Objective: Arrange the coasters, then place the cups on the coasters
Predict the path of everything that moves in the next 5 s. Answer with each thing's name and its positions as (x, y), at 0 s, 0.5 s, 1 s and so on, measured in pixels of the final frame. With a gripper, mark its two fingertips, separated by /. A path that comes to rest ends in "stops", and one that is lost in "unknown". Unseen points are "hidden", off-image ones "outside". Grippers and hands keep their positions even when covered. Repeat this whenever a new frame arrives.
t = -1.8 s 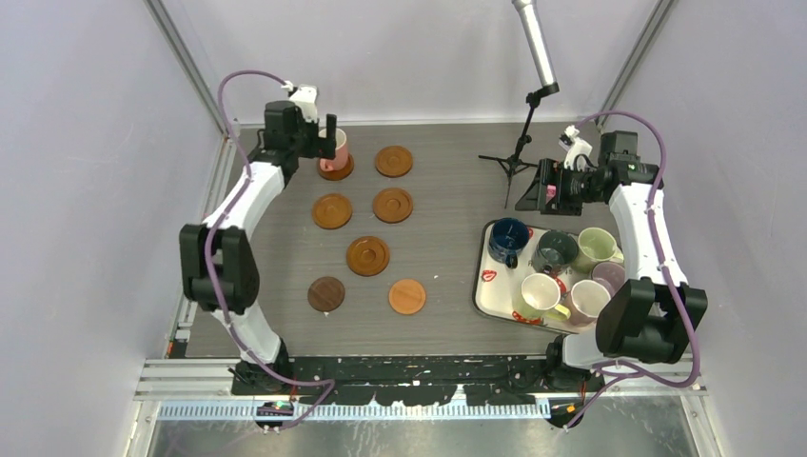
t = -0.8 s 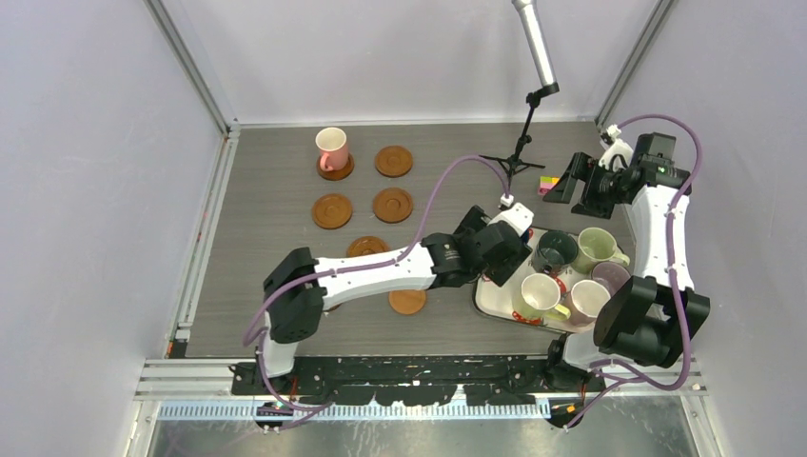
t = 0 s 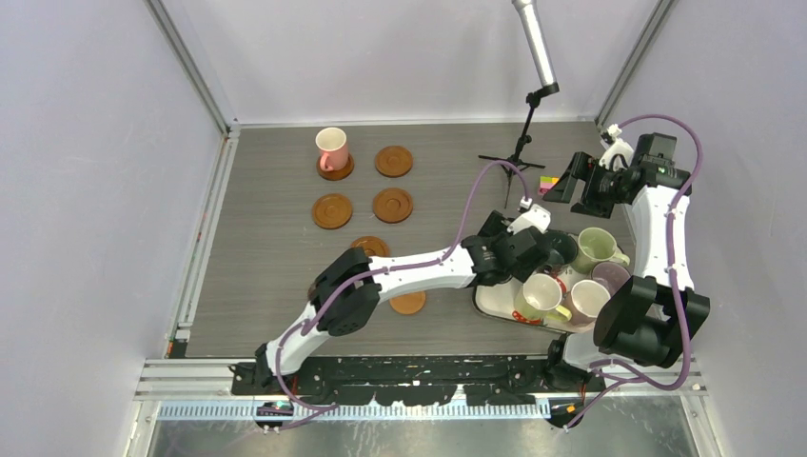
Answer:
robot's left gripper: (489, 239)/(521, 260) (471, 241)/(494, 254) (481, 247)/(497, 259) (487, 246)/(491, 249) (455, 190)/(459, 192) (387, 156)/(392, 157) (379, 164)/(383, 164) (383, 161)/(387, 161) (384, 164)/(388, 164) stops

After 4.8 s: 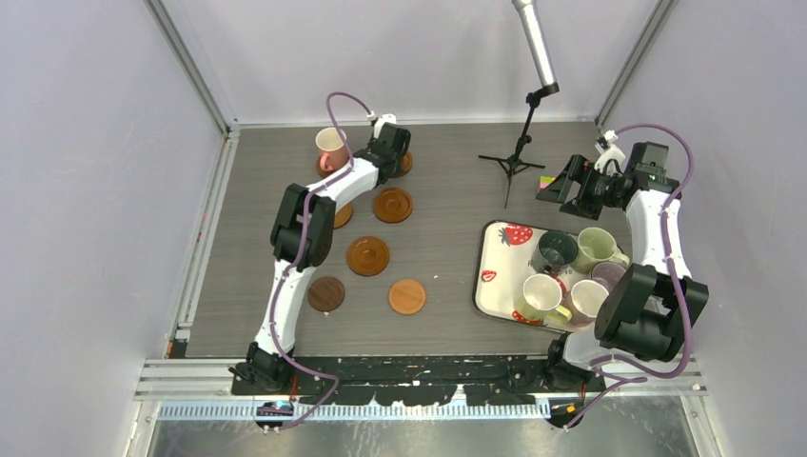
robot's left gripper: (387, 167)/(392, 167) (389, 169)/(394, 169) (390, 170)/(394, 169) (392, 168)/(397, 167) (392, 169)/(397, 168) (392, 171)/(396, 170) (388, 175)/(403, 173) (386, 167)/(416, 168) (400, 170)/(429, 191) (435, 229)/(451, 260) (449, 249)/(468, 270)
robot's right gripper: (539, 196)/(560, 208) (538, 198)/(560, 209) (538, 198)/(560, 209) (538, 198)/(560, 209) (538, 198)/(559, 209) (538, 198)/(559, 209) (538, 198)/(559, 209) (539, 199)/(561, 210) (549, 220)/(578, 221) (607, 248)/(640, 247) (637, 271)/(665, 279)

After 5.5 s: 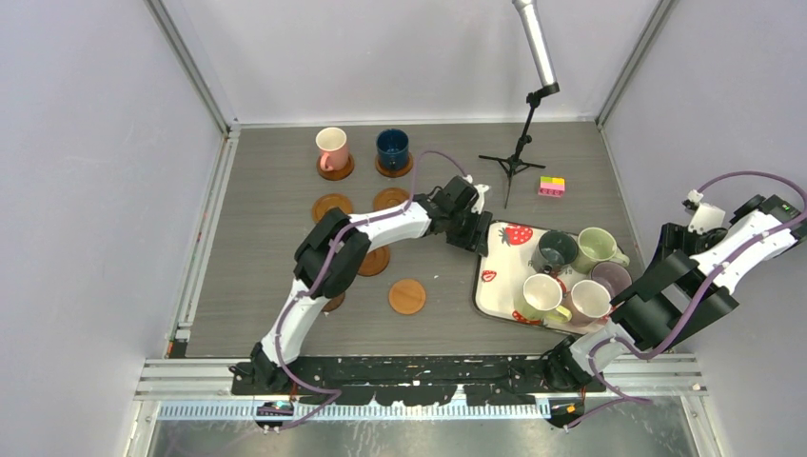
white strawberry tray: (551, 276) (550, 276) (534, 270) (522, 263) stops
pale yellow mug: (540, 297) (539, 294) (514, 281) (499, 270) stops
dark green mug: (555, 251) (556, 251) (540, 243) (530, 235) stops
light green mug: (596, 250) (599, 251) (582, 248) (571, 240) stops
mauve mug: (608, 280) (608, 283) (588, 280) (575, 271) stops
pale pink mug with white inside: (586, 302) (585, 303) (559, 295) (543, 284) stops
robot's left gripper: (473, 250)/(487, 254) (482, 248)/(483, 248) (469, 230)/(470, 230) (456, 217)/(464, 217) (422, 208)/(447, 220) (398, 240)/(423, 258) (390, 240)/(415, 255) (436, 267)/(460, 294) (458, 263)/(484, 283) (462, 259)/(487, 281) (453, 244)/(479, 263)
robot's right gripper: (646, 277)/(674, 284) (643, 276)/(669, 283) (636, 274)/(661, 281) (627, 276)/(652, 281) (603, 255)/(628, 253) (526, 246)/(542, 224) (499, 253)/(511, 229) (521, 249)/(541, 232) (533, 243)/(555, 231) stops

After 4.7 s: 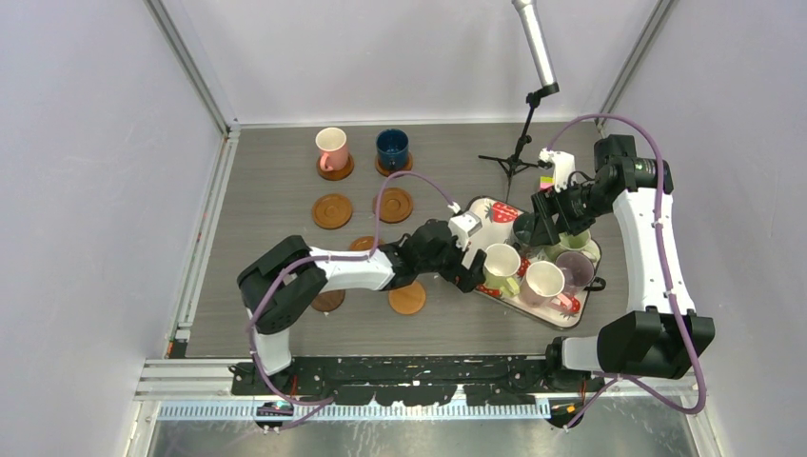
pale yellow mug: (501, 268) (501, 266) (501, 266) hidden hidden hidden hidden hidden hidden (412, 179) (345, 178)
robot's left gripper: (459, 256)/(484, 277) (448, 236)/(475, 252) (447, 246)/(475, 270) (463, 270)/(497, 296) (479, 272)/(516, 292) (473, 267)/(507, 282) (467, 271)/(480, 278) (468, 264)/(481, 271) (476, 261)/(481, 264) (443, 227)/(449, 229) (331, 191)/(337, 191)
robot's right gripper: (532, 242)/(553, 230) (532, 242)/(554, 230) (536, 234)/(560, 225) (535, 223)/(561, 216) (539, 220)/(565, 212) (541, 219)/(568, 212) (541, 219)/(567, 212) (540, 220)/(566, 214) (540, 221)/(566, 214) (538, 221)/(564, 216) (531, 224)/(556, 222)

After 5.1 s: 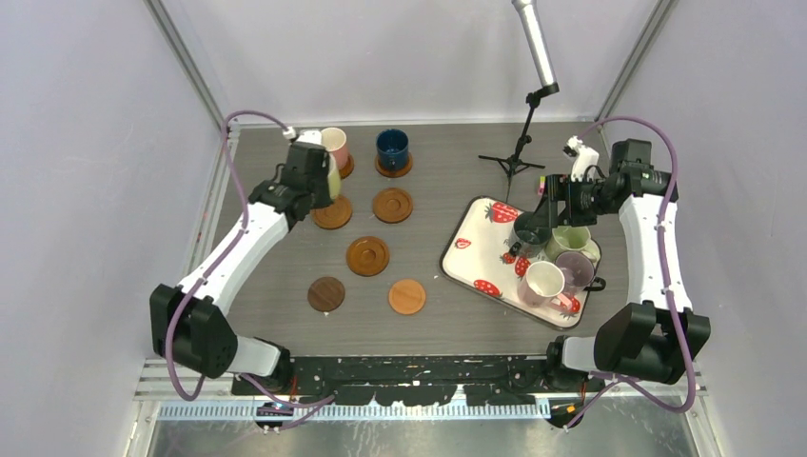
pale yellow mug: (325, 178) (322, 189) (323, 195) (325, 197) (325, 197) (325, 197) (325, 197) (326, 199) (327, 199) (327, 199) hidden
robot's left gripper: (319, 195)/(325, 194) (311, 212)/(317, 211) (317, 212)/(322, 212) (320, 215)/(325, 214) (321, 214)/(326, 213) (321, 214)/(326, 213) (321, 214)/(327, 213) (321, 216)/(327, 216) (314, 218)/(329, 216) (307, 218)/(335, 215) (326, 188)/(363, 198)

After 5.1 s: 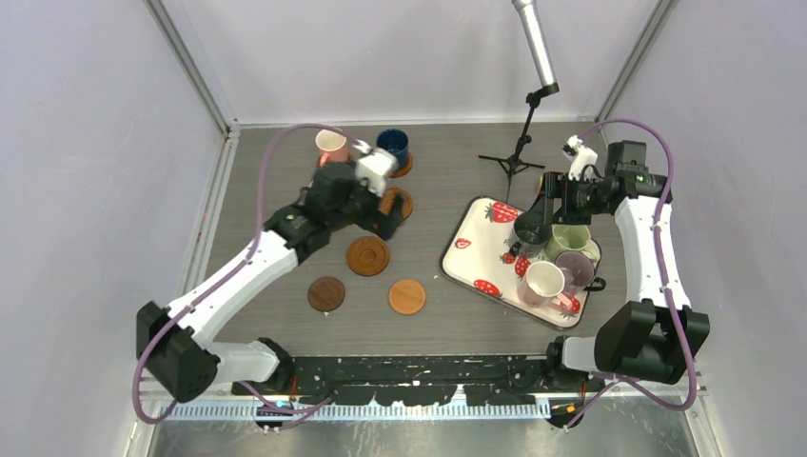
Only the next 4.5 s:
robot's left gripper: (371, 196)/(403, 218) (467, 237)/(489, 264) (498, 243)/(515, 262) (510, 244)/(514, 249) (481, 242)/(485, 246) (422, 196)/(427, 198) (385, 191)/(390, 192) (387, 205)/(392, 205) (387, 210)/(392, 210) (385, 212)/(399, 211)
robot's right gripper: (525, 219)/(550, 220) (552, 210)/(580, 217) (564, 209)/(592, 219) (567, 211)/(596, 222) (565, 211)/(593, 222) (561, 209)/(587, 220) stops

